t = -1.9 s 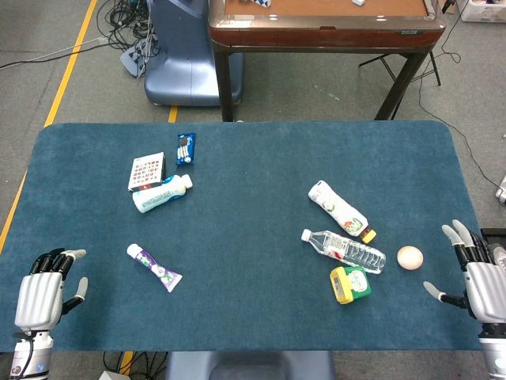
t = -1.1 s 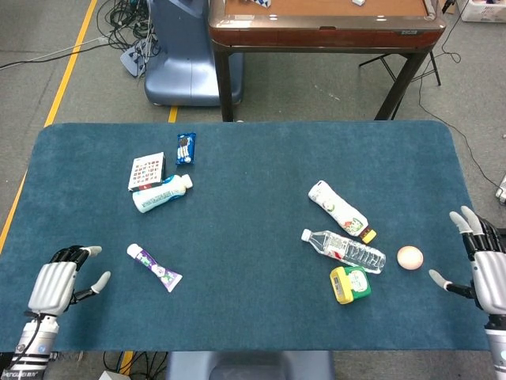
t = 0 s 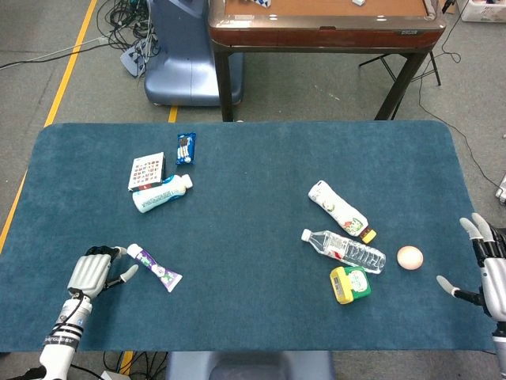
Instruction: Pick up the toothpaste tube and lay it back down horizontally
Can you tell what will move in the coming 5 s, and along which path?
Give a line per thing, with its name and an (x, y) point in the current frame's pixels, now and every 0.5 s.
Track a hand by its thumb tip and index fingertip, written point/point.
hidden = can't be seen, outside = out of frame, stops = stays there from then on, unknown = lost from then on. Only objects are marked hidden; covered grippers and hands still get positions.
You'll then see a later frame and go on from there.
purple toothpaste tube: (155, 268) (171, 269) (179, 269) (179, 269) (179, 269) (172, 267) (155, 261) (151, 259) (151, 259) (157, 261) (161, 263)
left robot hand: (137, 266)/(126, 251) (165, 260)/(155, 243) (191, 266)/(184, 232) (194, 277)/(201, 233) (192, 284)/(206, 237) (175, 285)/(188, 237) (141, 280)/(156, 227) (159, 266)/(152, 227) (167, 263)/(152, 237) (176, 273)/(166, 244) (167, 279)/(171, 246)
right robot hand: (438, 277)/(461, 219) (446, 281)/(473, 224) (448, 283)/(475, 226) (453, 284)/(481, 227) (456, 286)/(485, 229) stops

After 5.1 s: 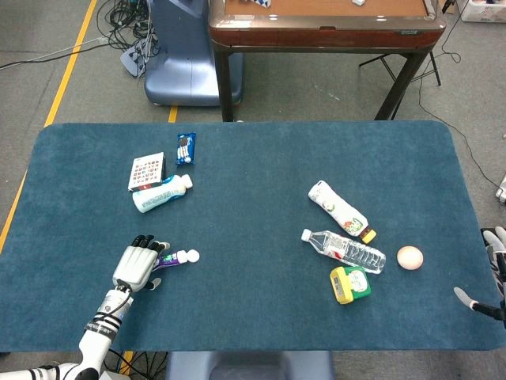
purple toothpaste tube: (161, 263) (161, 263) (161, 263) (161, 261) (167, 258) (189, 257) (214, 258) (227, 259) (231, 263) (232, 265) (232, 266)
left robot hand: (160, 279)/(168, 245) (153, 276)/(156, 248) (161, 270)/(156, 248) (158, 269)/(156, 249) (163, 266)/(164, 247) (184, 265)/(187, 246) (207, 267)/(212, 248) (220, 268)/(226, 249) (229, 272)/(234, 251) (231, 276)/(237, 252) (232, 277)/(238, 253)
right robot hand: (455, 288)/(485, 232) (455, 289)/(485, 232) (455, 288)/(485, 231) (455, 288)/(484, 231) (441, 285)/(466, 227) (388, 275)/(393, 212) (320, 266)/(305, 204) (279, 263)/(256, 209) (262, 262)/(236, 205) (254, 258)/(229, 201) (249, 256)/(225, 198)

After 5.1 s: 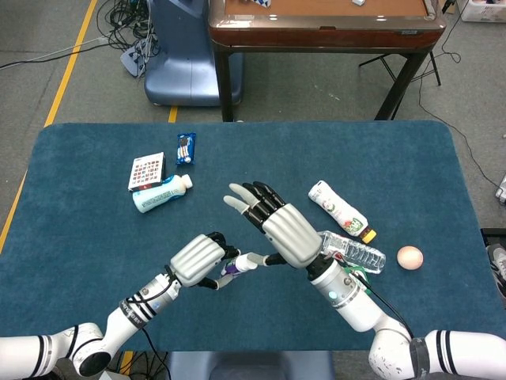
purple toothpaste tube: (232, 267) (221, 260) (219, 260) (216, 260) (216, 259) (213, 257) (212, 254) (212, 253) (212, 252) (202, 250) (181, 245)
left robot hand: (232, 277)/(239, 253) (221, 269)/(226, 246) (217, 268)/(223, 246) (217, 267)/(221, 245) (218, 265)/(221, 244) (217, 263)/(218, 242) (217, 261)/(217, 240) (217, 259)/(217, 239) (214, 258)/(216, 238) (199, 257)/(207, 236) (175, 254)/(187, 229)
right robot hand: (248, 256)/(225, 198) (237, 282)/(221, 213) (220, 290)/(202, 224) (211, 288)/(195, 226) (205, 287)/(191, 226) (201, 288)/(187, 228) (201, 286)/(187, 226) (201, 285)/(187, 225) (207, 282)/(193, 220) (233, 270)/(221, 205) (271, 256)/(265, 190)

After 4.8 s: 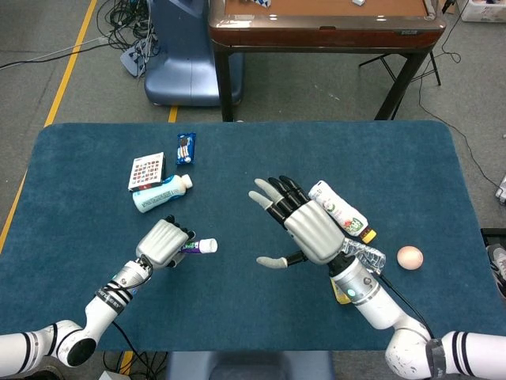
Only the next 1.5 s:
purple toothpaste tube: (188, 248) (170, 241) stops
left robot hand: (183, 255)/(194, 236) (162, 252)/(176, 218) (135, 241)/(140, 211) (89, 256)/(88, 230)
right robot hand: (258, 260)/(250, 193) (290, 251)/(287, 186) (341, 248)/(350, 187) (395, 271)/(415, 215)

